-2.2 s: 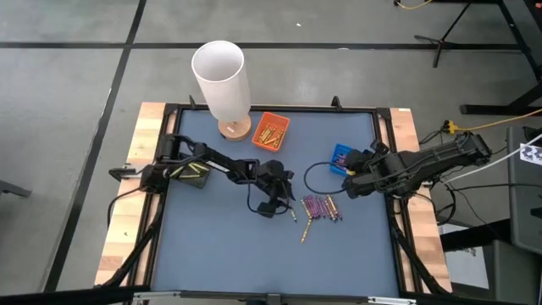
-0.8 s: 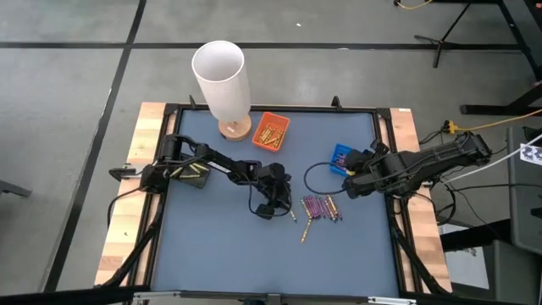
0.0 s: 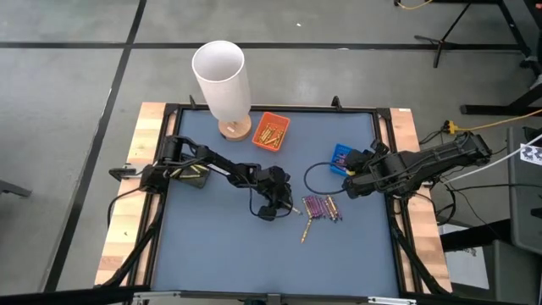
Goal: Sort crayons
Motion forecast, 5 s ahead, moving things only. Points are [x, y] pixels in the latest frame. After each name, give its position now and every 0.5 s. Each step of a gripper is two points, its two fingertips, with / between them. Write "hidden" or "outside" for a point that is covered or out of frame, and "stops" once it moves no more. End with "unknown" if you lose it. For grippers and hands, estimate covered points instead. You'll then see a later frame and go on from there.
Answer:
yellow-green crayon: [292, 208] [292, 208] [285, 203] [278, 199] [237, 181] [207, 175] [195, 170] [194, 168] hidden [188, 170] [188, 170]
robot's left gripper: [288, 206]/[287, 209] [288, 206]/[287, 209] [289, 207]/[289, 208] [282, 200]/[281, 201] [232, 183]/[232, 183] [199, 178]/[199, 179] [193, 171]/[193, 171] [191, 161]/[191, 162] [191, 159]/[192, 164] [196, 157]/[198, 162] [206, 152]/[208, 157]
robot's right gripper: [350, 165]/[356, 158] [350, 165]/[356, 158] [351, 167]/[356, 160] [350, 167]/[355, 160] [347, 168]/[353, 160] [347, 168]/[352, 161] [345, 169]/[350, 162] [344, 169]/[350, 162] [343, 170]/[348, 163] [325, 185]/[327, 176] [311, 216]/[308, 207]

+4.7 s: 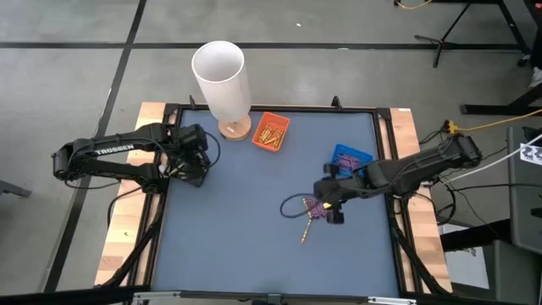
robot's left gripper: [198, 156]/[200, 161] [216, 152]/[218, 157] [233, 159]/[234, 165] [236, 171]/[236, 176] [246, 178]/[246, 183] [255, 184]/[255, 189] stops
robot's right gripper: [317, 201]/[317, 192] [309, 224]/[306, 216] [309, 233]/[304, 226] [310, 233]/[305, 226] [310, 233]/[305, 226] [310, 233]/[306, 226] [308, 230]/[308, 229] [307, 227]/[306, 226] [295, 187]/[294, 186] [283, 149]/[282, 148] [279, 136]/[278, 135]

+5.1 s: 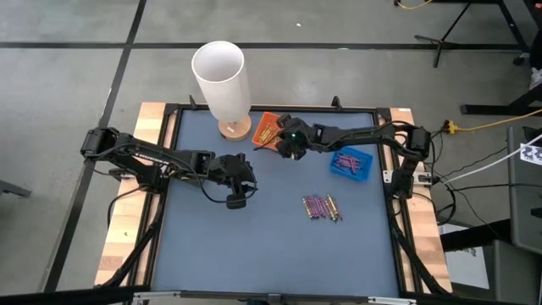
robot's left gripper: [257, 184]/[257, 190] [257, 184]/[257, 190] [257, 184]/[257, 190] [257, 184]/[257, 190] [258, 184]/[258, 190] [277, 190]/[276, 196] [284, 194]/[283, 201] stops
robot's right gripper: [279, 136]/[278, 134] [279, 136]/[276, 130] [278, 137]/[276, 130] [282, 135]/[282, 127] [294, 158]/[295, 149] [320, 191]/[322, 181] [335, 206]/[340, 198] [339, 214]/[345, 207] [336, 211]/[341, 205] stops

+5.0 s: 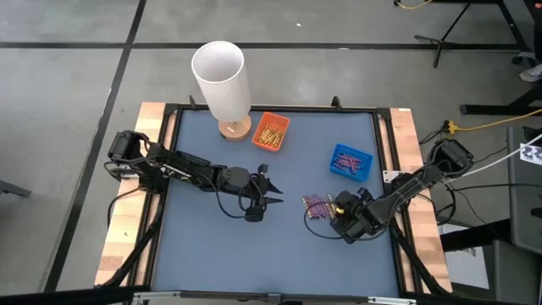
purple crayon: [337, 209] [336, 209] [333, 210] hidden hidden hidden hidden hidden hidden hidden [347, 163]
robot's left gripper: [284, 195]/[283, 201] [284, 195]/[283, 201] [284, 195]/[283, 201] [284, 195]/[283, 201] [284, 195]/[283, 201] [284, 195]/[283, 201] [284, 195]/[283, 201] [284, 195]/[283, 201] [284, 195]/[283, 201] [293, 197]/[292, 203] [320, 213]/[317, 219]
robot's right gripper: [336, 209]/[342, 203] [336, 210]/[341, 205] [338, 208]/[338, 208] [339, 207]/[340, 206] [339, 189]/[340, 188] [346, 166]/[347, 165] [349, 159]/[350, 158] [350, 159]/[350, 158] [348, 162]/[352, 155] [356, 159]/[361, 152] [358, 158]/[364, 151]

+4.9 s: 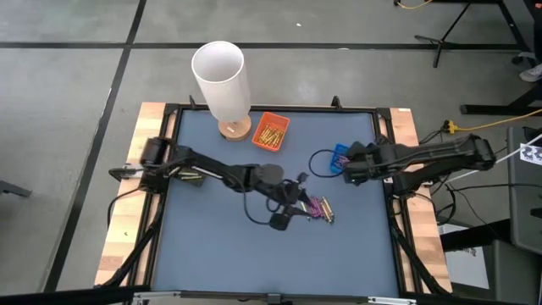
robot's left gripper: [316, 210]/[313, 216] [318, 221]/[315, 226] [310, 217]/[307, 222] [306, 210]/[304, 215] [305, 210]/[304, 212] [304, 211]/[304, 212] [305, 212]/[304, 212] [300, 207]/[300, 208] [278, 187]/[277, 187] [232, 173]/[232, 174] [206, 160]/[207, 161]

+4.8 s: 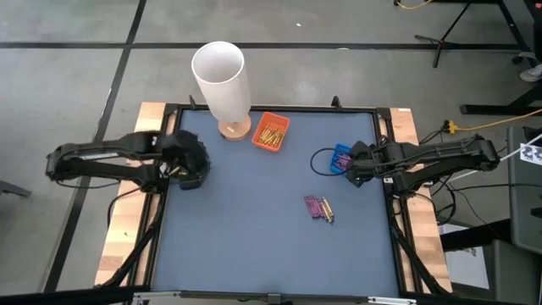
robot's left gripper: [210, 168]/[210, 169] [203, 153]/[203, 154] [205, 149]/[206, 150] [193, 159]/[193, 159] [190, 161]/[193, 163] [190, 160]/[196, 164] [211, 159]/[216, 162] [227, 161]/[230, 167] [230, 168]/[233, 174] [238, 174]/[241, 180] [241, 176]/[244, 182]
robot's right gripper: [357, 161]/[363, 154] [357, 162]/[363, 155] [357, 162]/[363, 155] [357, 162]/[363, 155] [357, 162]/[363, 155] [350, 164]/[356, 157] [337, 174]/[342, 168] [330, 197]/[333, 189] [328, 208]/[331, 201] stops

